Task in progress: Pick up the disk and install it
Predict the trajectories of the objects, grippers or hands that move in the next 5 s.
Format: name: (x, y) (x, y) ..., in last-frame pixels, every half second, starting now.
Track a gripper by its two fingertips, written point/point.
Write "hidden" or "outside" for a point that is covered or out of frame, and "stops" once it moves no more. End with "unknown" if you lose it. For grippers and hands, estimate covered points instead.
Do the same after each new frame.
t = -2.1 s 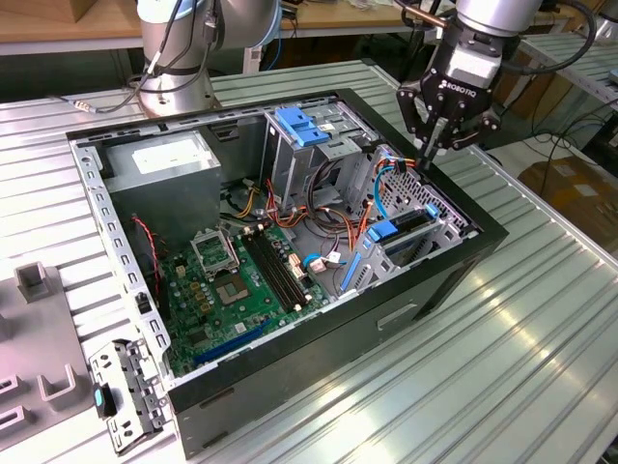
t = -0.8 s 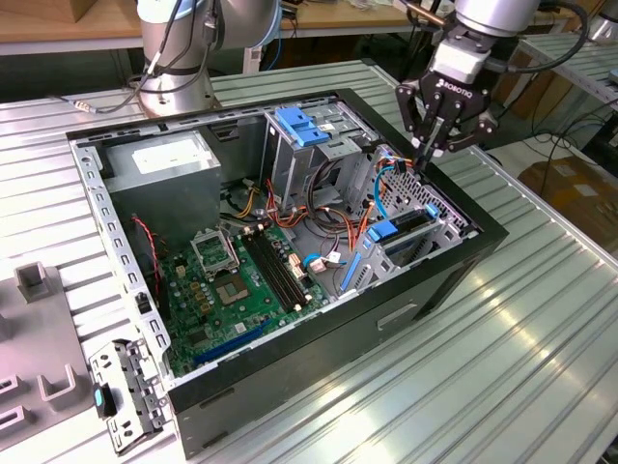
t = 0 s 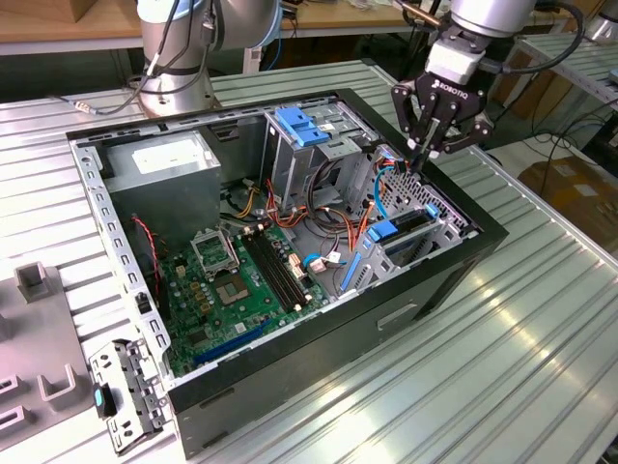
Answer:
black SATA power connector with coloured wires: (413, 171) (411, 172) (409, 174) (409, 178) (408, 179) (410, 182) (412, 186) (413, 190) (415, 196) (415, 202) (415, 204)
gripper: (415, 163)/(419, 165) (414, 163)/(418, 166) (413, 164)/(418, 167) (414, 169)/(418, 172) (411, 172)/(415, 175) (412, 173)/(416, 176) (417, 178)/(421, 181) (419, 182)/(423, 185) (417, 186)/(421, 189) (419, 192)/(423, 195) (418, 196)/(422, 200)

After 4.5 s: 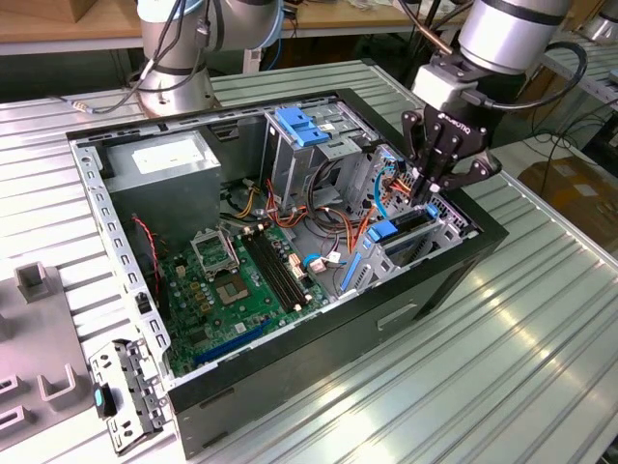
gripper: (419, 192)/(423, 195) (418, 196)/(422, 200) (419, 198)/(423, 201) (418, 200)/(422, 204) (419, 201)/(423, 204) (416, 201)/(419, 204) (415, 201)/(419, 205) stops

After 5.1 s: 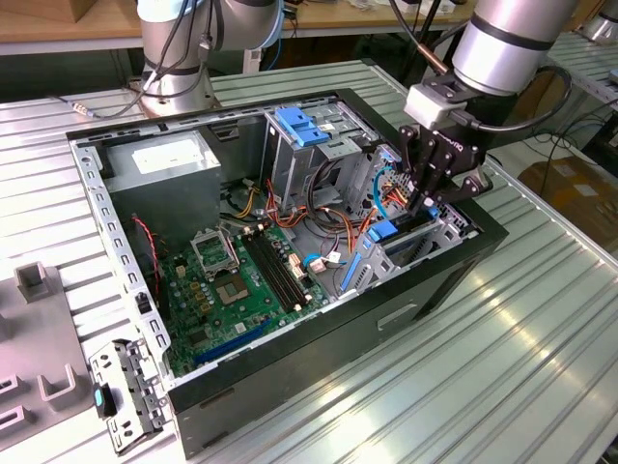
gripper: (415, 206)/(418, 210) (414, 206)/(418, 210) (414, 201)/(422, 209) (415, 201)/(422, 208) (418, 204)/(419, 205) (419, 204)/(419, 204) (419, 203)/(419, 204) (418, 204)/(419, 204) (415, 205)/(416, 205) (416, 203)/(417, 203) (421, 195)/(421, 195)

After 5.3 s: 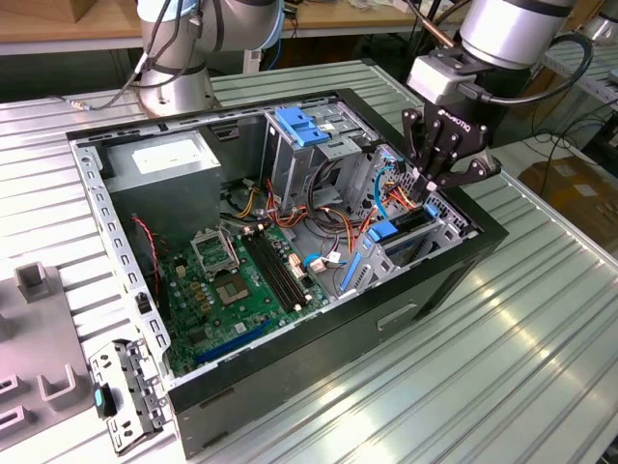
gripper: (419, 195)/(419, 195) (422, 187)/(422, 187) (417, 173)/(417, 174) (409, 163)/(409, 163) (399, 154)/(399, 155) (400, 157)/(400, 157) (399, 159)/(411, 167) (400, 160)/(412, 168) (400, 158)/(412, 166) (398, 159)/(410, 166) (400, 164)/(412, 171)

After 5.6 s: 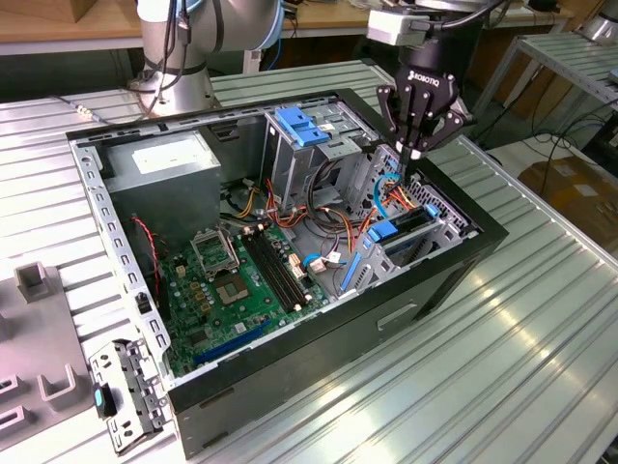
gripper: (406, 171)/(409, 173) (408, 175)/(408, 175) (407, 178)/(412, 180) (406, 182)/(411, 184) (404, 185)/(413, 189) (406, 188)/(410, 189) (407, 189)/(410, 191) (406, 190)/(410, 192) (406, 190)/(410, 192) (404, 191)/(407, 193) (403, 194)/(406, 196)

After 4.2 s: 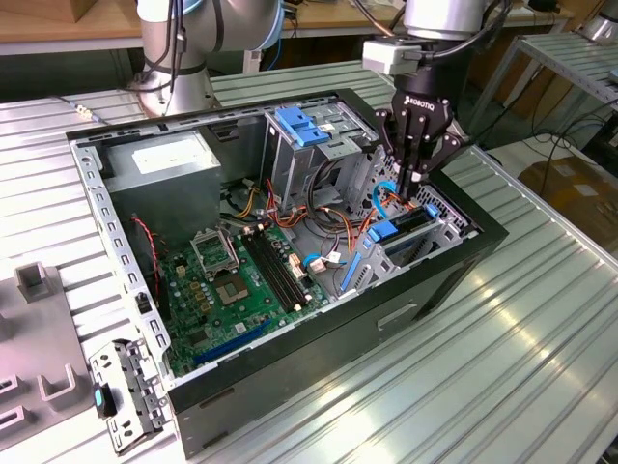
gripper: (406, 191)/(409, 193) (403, 192)/(407, 194) (402, 193)/(406, 196) (402, 194)/(406, 196) (406, 199)/(409, 202) (408, 202)/(412, 205) stops

